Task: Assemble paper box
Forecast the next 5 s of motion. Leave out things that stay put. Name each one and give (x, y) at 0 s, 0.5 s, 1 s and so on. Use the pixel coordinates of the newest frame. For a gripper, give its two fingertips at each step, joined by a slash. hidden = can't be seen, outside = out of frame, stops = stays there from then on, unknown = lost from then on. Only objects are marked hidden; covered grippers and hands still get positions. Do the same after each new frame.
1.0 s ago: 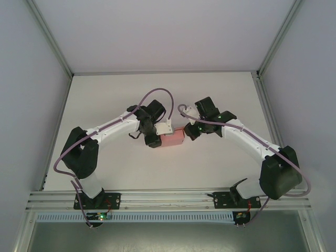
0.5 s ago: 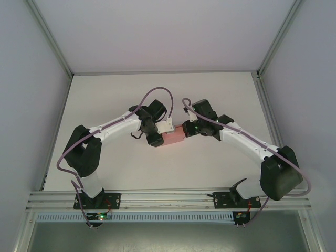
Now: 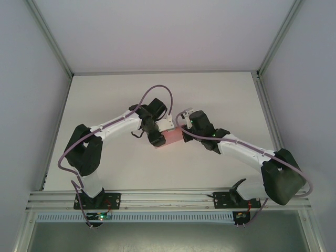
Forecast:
robot's left gripper: (159, 133)/(163, 142) (152, 122)/(163, 137) (146, 130)/(153, 136) (151, 133)/(153, 134) (153, 133)/(153, 133) (153, 131)/(153, 131) (154, 129)/(154, 129) (151, 129)/(151, 129) (151, 138)/(151, 138) (156, 134)/(156, 134) (158, 131)/(158, 131)
robot's right gripper: (182, 127)/(183, 127) (183, 127)/(184, 127) (184, 128)/(184, 128) (183, 129)/(183, 129) (183, 131)/(183, 130) (182, 131)/(182, 131) (182, 130)/(182, 130) (180, 129)/(180, 129) (180, 129)/(180, 129) (175, 128)/(192, 122) (179, 110)/(192, 111)

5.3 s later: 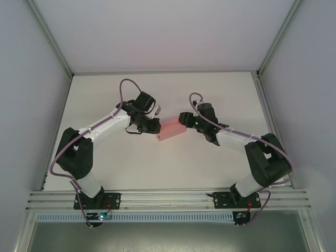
pink paper box: (171, 129) (172, 128) (171, 128) (173, 125) (172, 122) (171, 119) (171, 118) (171, 114) (173, 118) (175, 124) (176, 130)
robot's left gripper: (158, 131)/(160, 131) (151, 131)/(166, 129) (157, 130)/(163, 124) (160, 124)/(161, 123) (157, 119)/(166, 117) (130, 106)/(148, 104) (100, 126)/(120, 122) (99, 129)/(118, 124) (98, 133)/(117, 127) (98, 132)/(117, 126) (96, 120)/(115, 118)
robot's right gripper: (180, 116)/(185, 117) (182, 116)/(185, 117) (183, 116)/(185, 117) (186, 117)/(187, 117) (183, 112)/(186, 112) (173, 102)/(186, 95) (170, 119)/(167, 101) (171, 114)/(170, 108) (174, 123)/(174, 115) (177, 138)/(180, 119) (217, 105)/(237, 102)

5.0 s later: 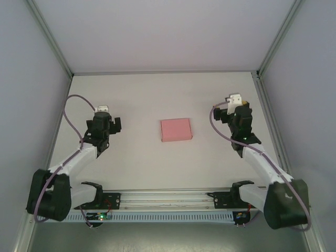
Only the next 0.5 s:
robot's right gripper: (217, 104)/(237, 101) (219, 119)/(237, 118)

